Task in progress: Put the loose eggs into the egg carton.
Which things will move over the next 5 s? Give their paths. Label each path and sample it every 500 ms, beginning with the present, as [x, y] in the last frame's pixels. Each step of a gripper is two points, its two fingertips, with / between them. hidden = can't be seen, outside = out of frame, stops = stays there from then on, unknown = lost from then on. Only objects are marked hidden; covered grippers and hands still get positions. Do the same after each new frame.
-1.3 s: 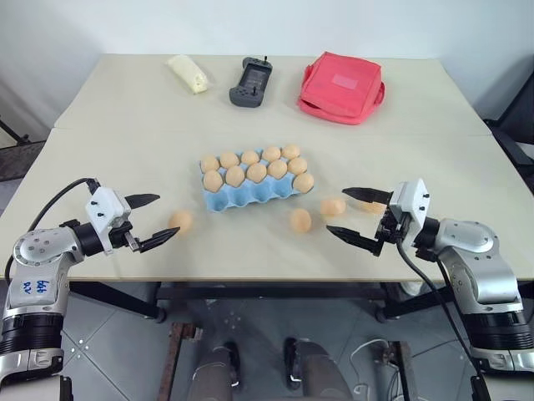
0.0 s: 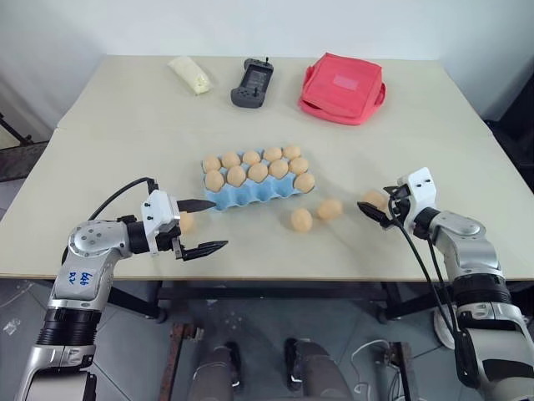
brown egg: [374, 202] [349, 196] [313, 191] [285, 187] [279, 186] stops
brown egg: [330, 209] [332, 210] [331, 213] [331, 215] [329, 212] [330, 210] [333, 206] [314, 200] [279, 194] [259, 190] [259, 190]
left gripper: [216, 204]/[229, 241] [209, 204]/[223, 240] [201, 202]/[218, 235] [199, 198]/[218, 231] [216, 192]/[232, 226] [208, 194]/[225, 228] [199, 198]/[217, 231] [194, 199]/[213, 232] [194, 199]/[213, 230] [201, 198]/[219, 230] [213, 196]/[229, 229]
right gripper: [382, 188]/[356, 202] [363, 183]/[341, 200] [339, 176]/[319, 198] [346, 176]/[324, 203] [400, 206]/[375, 227] [350, 199]/[334, 224] [326, 195]/[318, 217] [320, 193]/[312, 215] [311, 190]/[301, 218] [331, 194]/[318, 225] [352, 202]/[337, 232]

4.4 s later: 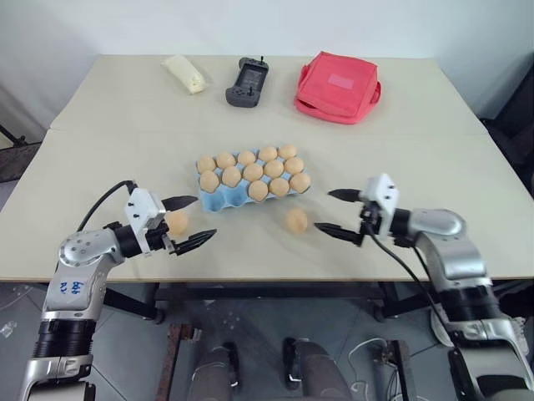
brown egg: [297, 220] [297, 220] [297, 220] [277, 212] [251, 202] [231, 194] [234, 194] [234, 194] [234, 194] [237, 193] [240, 192]
brown egg: [177, 223] [177, 223] [177, 223] [175, 224] [172, 225] [171, 225] [174, 222] [174, 222] [175, 221] [180, 206] [211, 195]
left gripper: [199, 198]/[217, 230] [210, 196]/[227, 229] [203, 201]/[220, 233] [189, 205]/[209, 235] [177, 208]/[198, 236] [172, 208]/[195, 235] [185, 203]/[206, 232] [155, 208]/[179, 234] [161, 211]/[182, 232] [177, 197]/[196, 210] [202, 181]/[223, 200]
right gripper: [327, 193]/[314, 224] [348, 200]/[333, 230] [316, 198]/[302, 227] [281, 187]/[268, 218] [254, 175]/[242, 208] [248, 171]/[236, 206] [312, 194]/[303, 231] [318, 192]/[310, 229] [310, 193]/[303, 231] [306, 196]/[298, 234] [307, 195]/[297, 233]

